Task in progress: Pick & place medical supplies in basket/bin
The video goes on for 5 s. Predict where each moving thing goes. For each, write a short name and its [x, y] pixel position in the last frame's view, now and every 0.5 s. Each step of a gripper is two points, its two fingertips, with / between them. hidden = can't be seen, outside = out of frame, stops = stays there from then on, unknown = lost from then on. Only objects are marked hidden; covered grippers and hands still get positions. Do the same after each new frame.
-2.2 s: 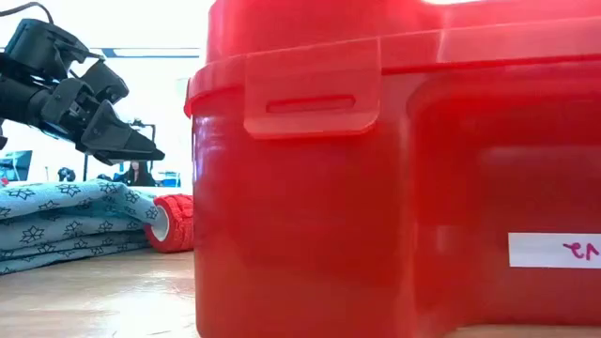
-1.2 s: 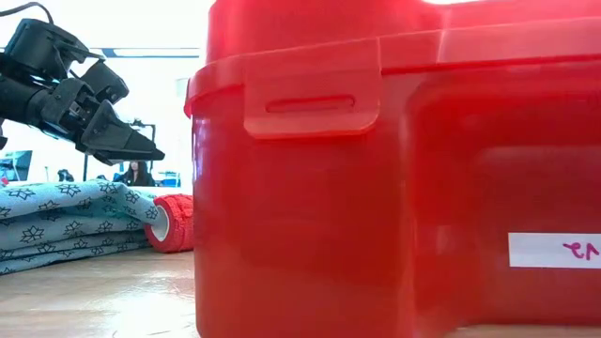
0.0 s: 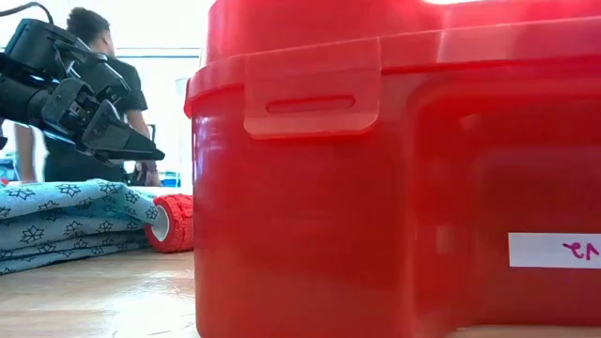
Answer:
robot's right gripper: [529, 73]/[489, 96] [498, 15]/[479, 60] [477, 16]/[465, 53] [463, 41]/[472, 76] outside outside outside outside outside outside [418, 5]/[435, 28]

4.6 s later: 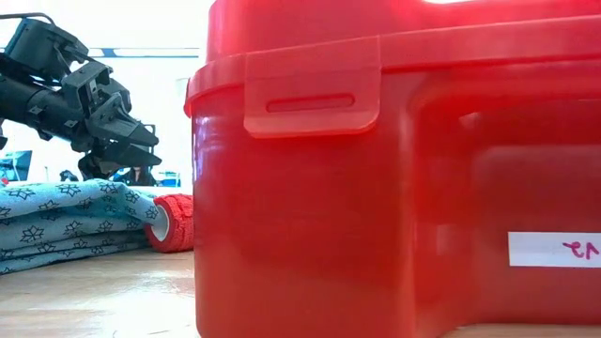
robot's left gripper: [154, 172]/[155, 158] [155, 169]/[156, 155] [156, 167]/[157, 152] [150, 167]/[153, 147] [160, 129]/[160, 105] [135, 126]/[132, 113] [155, 180]/[145, 180] [185, 187]/[166, 194] [168, 215]/[148, 225] [161, 185]/[159, 186] [175, 186]/[167, 191]
robot's right gripper: outside [397, 17]/[414, 37] [341, 63]/[356, 75] [332, 98]/[348, 106] [339, 61]/[358, 65] [376, 50]/[391, 52] [410, 56]/[422, 58] [442, 59]/[456, 62] [443, 59]/[457, 62] [443, 58]/[456, 62] [439, 58]/[454, 62]

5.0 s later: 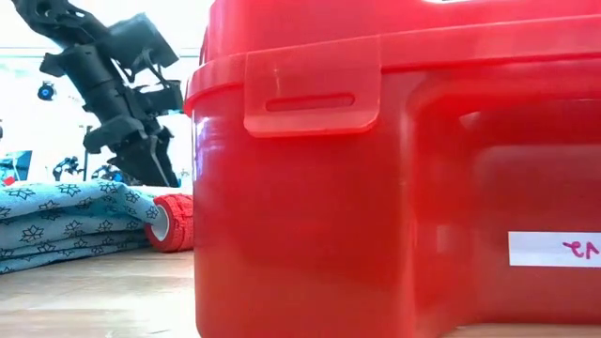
robot's left gripper: [175, 186]/[167, 191] [179, 213]/[179, 217] [172, 209]/[172, 212] [187, 71]/[191, 60] [268, 18]/[275, 12] [295, 55]/[301, 56] [238, 25]/[244, 19] [168, 63]/[174, 41] [160, 77]/[167, 52] [159, 77]/[166, 52] [169, 67]/[175, 40]
robot's right gripper: [439, 58]/[454, 62] [438, 58]/[454, 62] [438, 58]/[454, 62] [435, 55]/[451, 57] [419, 53]/[437, 55] [437, 40]/[457, 47] [452, 55]/[461, 74] [422, 132]/[405, 144] [387, 212]/[363, 200] [350, 219]/[338, 203] [344, 243]/[349, 234]

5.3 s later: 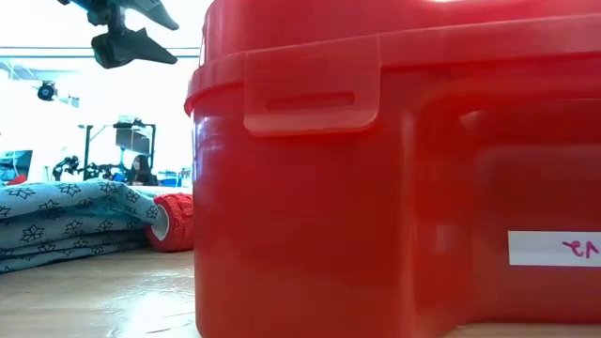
white packet: [161, 192] [161, 192] [161, 192] [161, 192] [161, 192] [162, 193] [164, 186] [160, 152] hidden hidden hidden
robot's left gripper: [176, 59]/[181, 31] [173, 69]/[177, 44] [170, 77]/[175, 53] [161, 105]/[163, 85] [188, 149]/[193, 136] [182, 196]/[182, 188] [169, 230]/[159, 235] [170, 123]/[167, 120] [246, 10]/[250, 4] [293, 73]/[301, 69] [283, 44]/[290, 40]
robot's right gripper: [371, 245]/[372, 235] [362, 184]/[367, 186] [326, 14]/[343, 28] [338, 27]/[357, 31] [393, 41]/[408, 42] [426, 52]/[437, 55] [450, 83]/[460, 80] [428, 67]/[444, 65] [427, 48]/[441, 50] [467, 46]/[468, 58] [559, 47]/[525, 68]

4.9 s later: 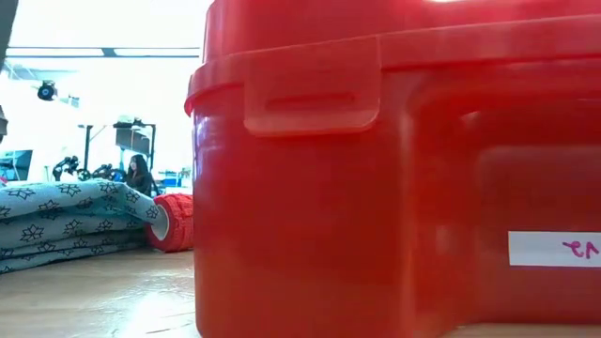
red plastic first aid kit: [399, 167] [399, 167] [400, 167] [408, 172] [428, 166] [431, 64] [409, 21] [364, 79] [315, 180] stops
robot's left gripper: [287, 52]/[294, 49] outside outside [168, 45]/[168, 1] [164, 54]/[164, 13] [160, 57]/[160, 16] [161, 42]/outside outside outside [178, 33]/outside [176, 120]/[180, 100]
robot's right gripper: [535, 46]/[514, 65] outside/[599, 53] outside outside/[594, 193] [431, 202]/[428, 198] outside outside [314, 20]/[317, 21] [308, 64]/[319, 64] [347, 7]/[359, 21] [348, 79]/[381, 109]

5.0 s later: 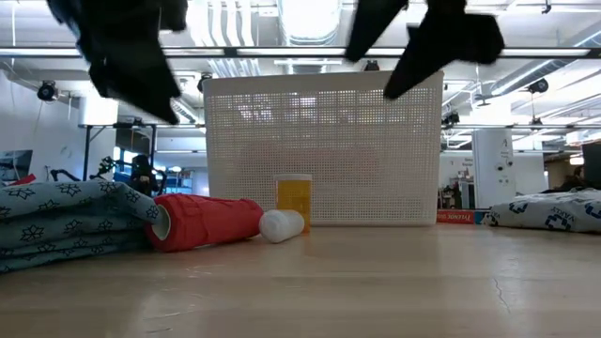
red bandage roll: [204, 222] [204, 221] [203, 215] [205, 197] [232, 147] [259, 96] [281, 55] hidden hidden hidden hidden
robot's left gripper: [176, 120]/[180, 100] [208, 177]/[224, 160] [228, 212]/[248, 208] [223, 212]/[232, 217] [240, 116]/[247, 110] outside [294, 65]/[298, 61] [293, 72]/[299, 69] [222, 15]/[224, 0] [149, 30]/[142, 1] [126, 59]/[116, 30]
robot's right gripper: [348, 79]/[381, 109] [367, 113]/[406, 133] [389, 135]/[423, 143] [403, 145]/[434, 147] [390, 107]/[419, 115] [390, 72]/[415, 85] [410, 51]/[438, 72] [426, 83]/[451, 100] [319, 99]/[343, 120] [273, 136]/[303, 153] [255, 145]/[313, 155]

